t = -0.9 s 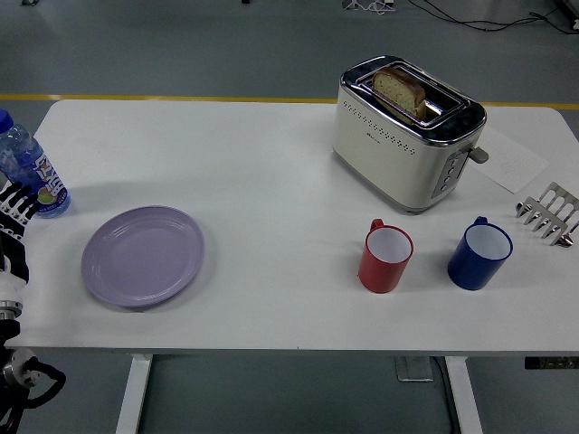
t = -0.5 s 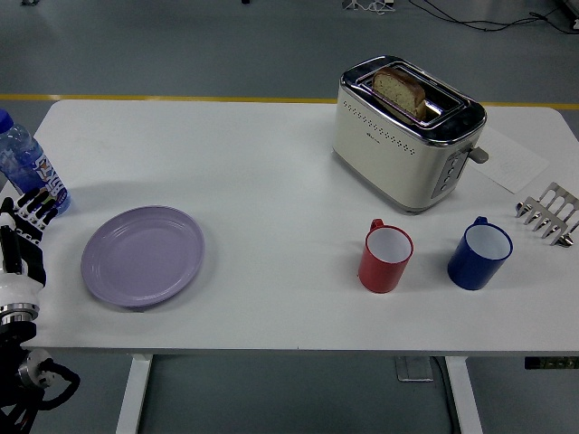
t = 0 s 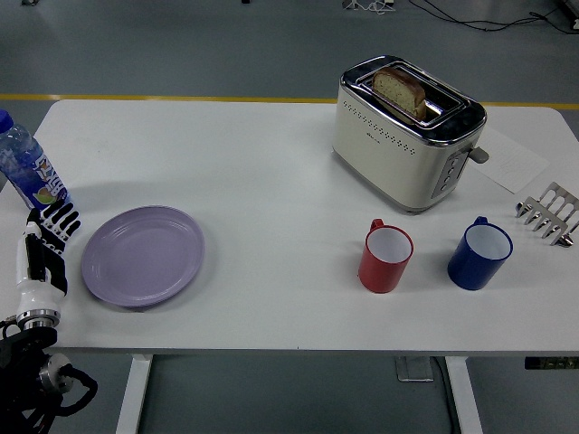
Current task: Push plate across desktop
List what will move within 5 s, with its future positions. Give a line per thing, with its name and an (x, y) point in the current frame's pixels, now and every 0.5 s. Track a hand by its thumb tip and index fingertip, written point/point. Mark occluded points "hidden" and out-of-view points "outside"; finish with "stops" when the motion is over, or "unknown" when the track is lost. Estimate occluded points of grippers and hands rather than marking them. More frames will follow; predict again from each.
purple plate: (143, 256) (143, 256) (160, 250) (190, 248) (224, 248) (251, 251) (273, 260) (278, 262) stops
black and white robot hand: (34, 211)/(62, 201) (50, 212)/(77, 203) (77, 206)/(103, 198) (113, 203)/(138, 196) (151, 198)/(177, 192) (185, 196)/(209, 192) (213, 196)/(238, 194) (198, 176)/(223, 172) (144, 146)/(173, 140) (82, 162)/(116, 163) (25, 194)/(61, 190)

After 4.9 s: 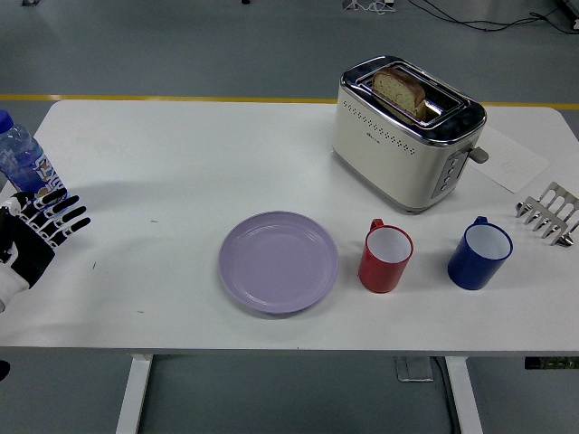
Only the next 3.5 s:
black and white robot hand: (29, 194)/(65, 191) (11, 194)/(46, 189) (1, 195)/(36, 188) (1, 196)/(37, 189) (0, 188)/(29, 180) (0, 181)/(20, 172) (0, 176)/(14, 167) (0, 176)/(18, 167)

